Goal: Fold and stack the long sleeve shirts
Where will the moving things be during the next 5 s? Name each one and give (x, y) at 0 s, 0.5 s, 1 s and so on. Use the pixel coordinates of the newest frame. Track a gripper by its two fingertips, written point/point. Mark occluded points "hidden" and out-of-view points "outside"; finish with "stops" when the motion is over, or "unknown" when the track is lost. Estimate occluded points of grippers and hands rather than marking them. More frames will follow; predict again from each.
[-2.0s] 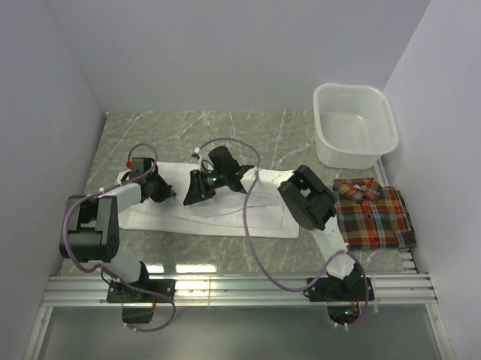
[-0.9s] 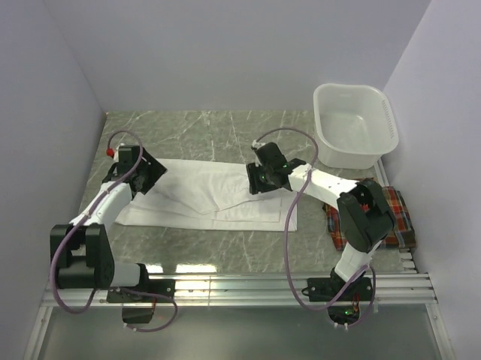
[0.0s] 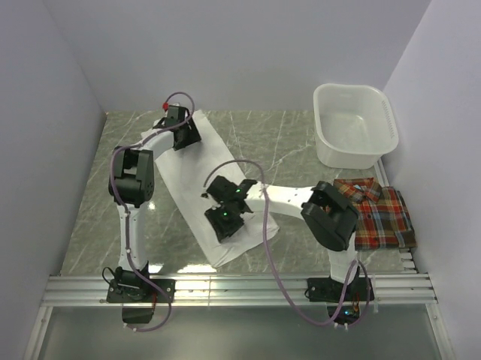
robot's left gripper: (186, 146)/(199, 140) (167, 133)/(186, 123) (171, 174)/(188, 165) (177, 158)/(194, 151) (155, 177)/(176, 163) (170, 238)/(187, 222) (175, 252)/(193, 236) (185, 246)/(201, 232) (177, 255)/(195, 241) (182, 258)/(191, 252) (189, 258)/(189, 258)
robot's right gripper: (220, 241)/(228, 235) (236, 215)/(246, 210) (250, 226)/(259, 222) (241, 230)/(250, 227) (244, 213)/(258, 212) (250, 233)/(262, 234) (248, 233)/(259, 235) (250, 232)/(262, 234) (249, 234)/(261, 236) (245, 240)/(255, 241) (252, 244)/(252, 244)

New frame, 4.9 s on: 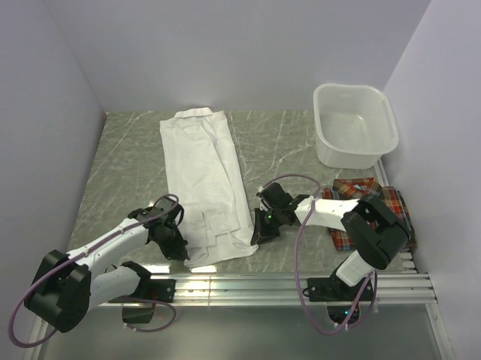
white long sleeve shirt: (206, 188) (205, 184) (201, 166) (201, 158) stops
robot's left gripper: (188, 258)/(188, 258) (190, 240)/(190, 240) (174, 205)/(174, 205) (168, 176)/(168, 176) (169, 171)/(169, 171) (169, 163)/(172, 161) (155, 149)/(173, 135) (175, 181)/(193, 170) (185, 187)/(204, 178) (181, 193)/(199, 184) (177, 192)/(195, 181)
robot's right gripper: (252, 244)/(252, 244) (249, 228)/(249, 228) (236, 192)/(236, 192) (226, 162)/(226, 162) (226, 166)/(226, 166) (225, 158)/(229, 159) (230, 139)/(239, 141) (222, 158)/(230, 159) (209, 167)/(215, 168) (210, 139)/(215, 141) (225, 139)/(231, 141)

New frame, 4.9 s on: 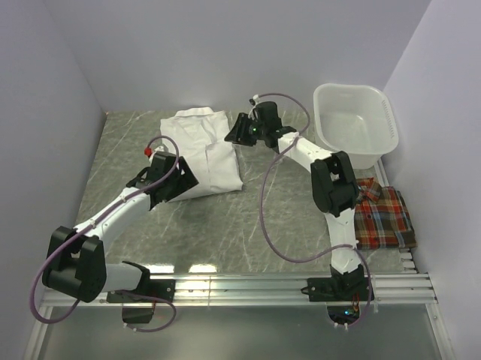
white long sleeve shirt: (200, 155) (200, 155) (200, 155) (203, 164) (207, 175) (212, 186) stops
robot's left gripper: (179, 192)/(197, 181) (163, 197)/(179, 182) (168, 198)/(178, 186) (178, 204)/(178, 204) (173, 232)/(188, 215) (167, 196)/(185, 185) (160, 183)/(179, 175) stops
robot's right gripper: (225, 140)/(231, 142) (236, 175)/(246, 180) (234, 180)/(243, 185) (243, 198)/(243, 198) (252, 219)/(260, 219) (231, 182)/(237, 183) (216, 186)/(221, 187) (206, 182)/(211, 184) (205, 189)/(210, 191) (199, 188)/(204, 189) (201, 181)/(209, 182)

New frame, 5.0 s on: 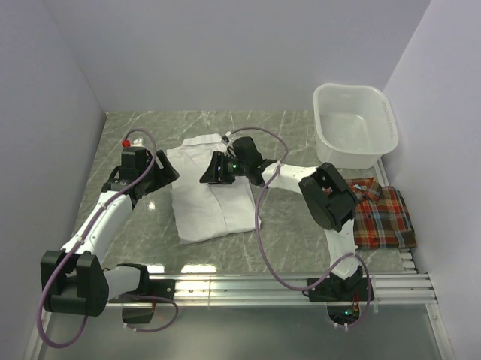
white long sleeve shirt: (213, 189) (213, 189) (213, 188) (215, 187) (216, 186) (216, 186) (217, 186) (219, 187) (219, 186) (218, 182) (208, 179)
robot's left gripper: (160, 183)/(178, 174) (161, 184)/(178, 175) (162, 186)/(179, 177) (183, 185)/(183, 185) (189, 183)/(190, 182) (195, 207)/(203, 201) (198, 233)/(203, 228) (182, 183)/(202, 172) (181, 153)/(192, 147) (178, 159)/(180, 159) (158, 209)/(161, 205)
robot's right gripper: (201, 181)/(209, 182) (201, 183)/(209, 185) (217, 177)/(225, 180) (227, 168)/(230, 170) (242, 177)/(244, 179) (238, 191)/(241, 192) (244, 222)/(247, 224) (245, 208)/(252, 208) (214, 220)/(222, 218) (229, 219)/(237, 216) (255, 185)/(264, 181)

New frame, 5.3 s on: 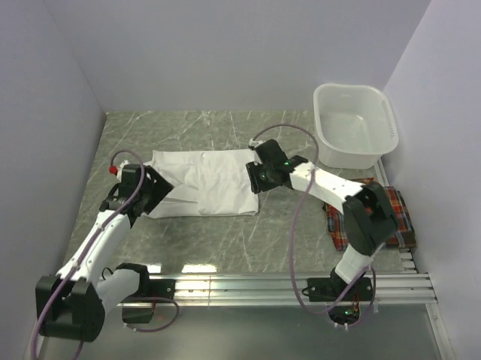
robot's left gripper: (158, 201)/(172, 186) (205, 198)/(216, 192) (212, 205)/(214, 204) (206, 207)/(207, 207) (200, 212)/(200, 211) (196, 214)/(198, 213) (198, 164)/(207, 158) (209, 160)/(215, 156) (206, 161)/(211, 156) (190, 160)/(202, 149) (191, 186)/(214, 179)
robot's right gripper: (253, 190)/(261, 187) (237, 200)/(244, 200) (235, 206)/(240, 207) (251, 206)/(253, 208) (256, 206)/(260, 209) (247, 174)/(250, 176) (241, 153)/(244, 156) (234, 143)/(237, 146) (241, 150)/(243, 155) (249, 141)/(253, 145) (259, 186)/(266, 189)

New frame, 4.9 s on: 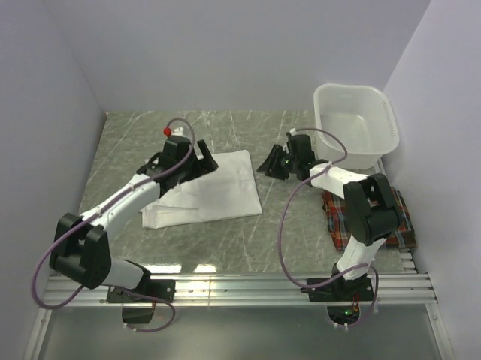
white long sleeve shirt: (200, 188) (195, 189) (192, 190) (192, 190) (192, 190) (193, 190) (199, 193) (205, 195) (218, 195) (230, 195) (240, 193)
robot's left gripper: (194, 173)/(216, 165) (182, 193)/(206, 188) (194, 195)/(218, 193) (240, 207)/(261, 216) (239, 216)/(254, 225) (246, 220)/(246, 220) (253, 216)/(253, 216) (258, 220)/(258, 220) (263, 216)/(274, 220) (219, 188)/(237, 188) (178, 201)/(190, 193)
robot's right gripper: (257, 170)/(264, 173) (247, 210)/(254, 212) (250, 200)/(263, 203) (285, 192)/(302, 201) (291, 195)/(307, 206) (285, 197)/(297, 209) (255, 190)/(265, 203) (241, 190)/(249, 200) (246, 198)/(246, 198) (267, 192)/(267, 192) (283, 173)/(283, 173)

